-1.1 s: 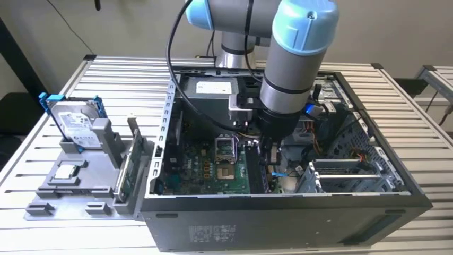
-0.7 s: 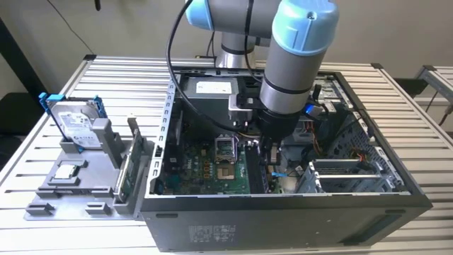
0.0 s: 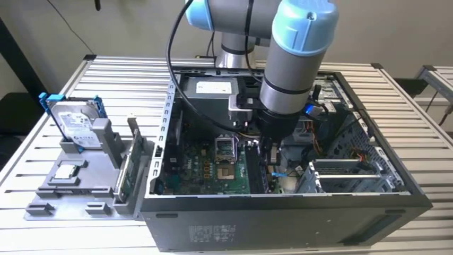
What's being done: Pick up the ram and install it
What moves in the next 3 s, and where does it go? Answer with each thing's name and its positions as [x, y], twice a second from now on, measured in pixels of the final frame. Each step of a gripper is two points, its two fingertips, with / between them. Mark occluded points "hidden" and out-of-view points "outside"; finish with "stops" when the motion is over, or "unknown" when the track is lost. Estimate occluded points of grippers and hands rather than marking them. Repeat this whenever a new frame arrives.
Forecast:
gripper: [263, 163]/[263, 163] [263, 164]/[263, 164] [264, 161]/[264, 161] [266, 154]/[266, 155] [268, 148]/[268, 148] [269, 142]/[269, 142] [271, 136]/[271, 136]

